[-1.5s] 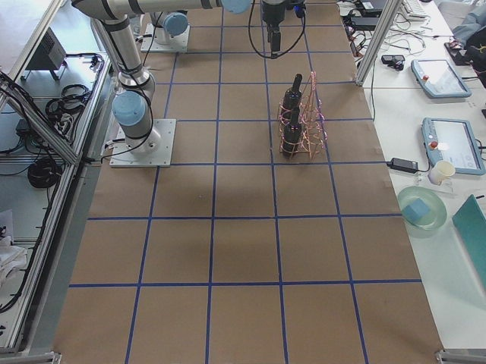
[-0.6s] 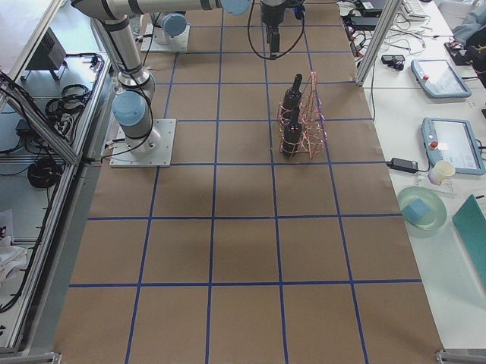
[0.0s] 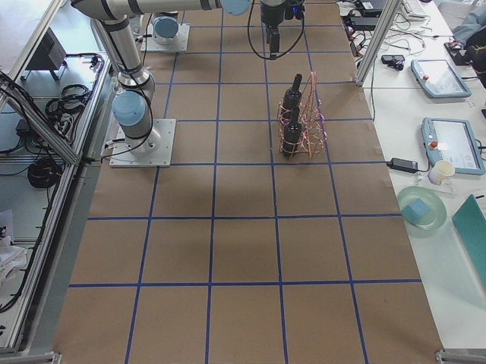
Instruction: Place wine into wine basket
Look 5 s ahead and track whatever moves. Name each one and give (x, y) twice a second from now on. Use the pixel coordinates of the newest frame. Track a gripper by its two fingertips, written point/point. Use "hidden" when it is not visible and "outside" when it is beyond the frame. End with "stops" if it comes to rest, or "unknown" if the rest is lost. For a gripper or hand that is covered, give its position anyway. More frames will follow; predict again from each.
robot's left gripper: outside outside (270, 7)/(272, 10) (265, 13)/(267, 16) (264, 18)/(266, 22) (263, 18)/(265, 23) (263, 4)/(268, 12) outside outside outside outside
robot's right gripper: (270, 44)/(273, 60) (270, 44)/(273, 60) (270, 44)/(273, 60) (270, 44)/(273, 60) (270, 44)/(273, 60) (270, 44)/(273, 60) (270, 44)/(273, 59) (271, 37)/(272, 53) (276, 14)/(273, 29) (274, 5)/(270, 18) (266, 6)/(262, 18)

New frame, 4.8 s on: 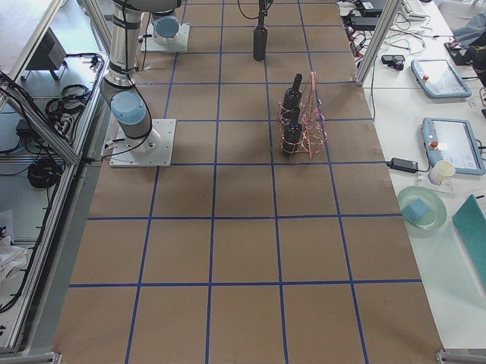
dark wine bottle: (260, 39) (260, 39) (260, 39) (260, 39) (260, 38) (260, 38) (263, 49) (269, 66) (275, 83) (283, 89) (292, 96)
robot's right gripper: (270, 4)/(266, 16) (262, 8)/(259, 19) (261, 11)/(260, 20) (262, 13)/(261, 19) (262, 14)/(262, 19) (262, 12)/(262, 17) (265, 18)/(265, 23) (269, 32)/(269, 37) (279, 53)/(281, 59) (287, 62)/(290, 68) (296, 66)/(299, 72)

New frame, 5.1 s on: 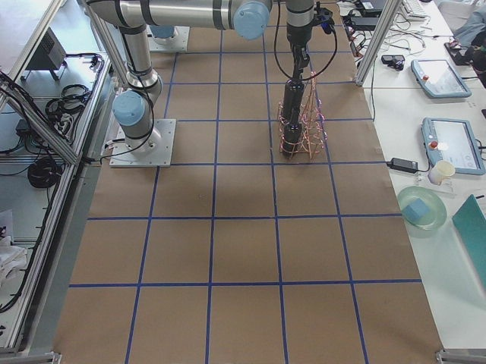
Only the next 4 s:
dark wine bottle: (293, 97) (295, 99) (296, 102) (295, 109) (293, 115) stops
robot's right gripper: (297, 66)/(300, 73) (300, 69)/(303, 75) (301, 70)/(304, 76) (299, 77)/(302, 83) (298, 88)/(301, 94) (297, 85)/(302, 96) (289, 65)/(295, 82) (266, 48)/(266, 64) (258, 45)/(258, 61)

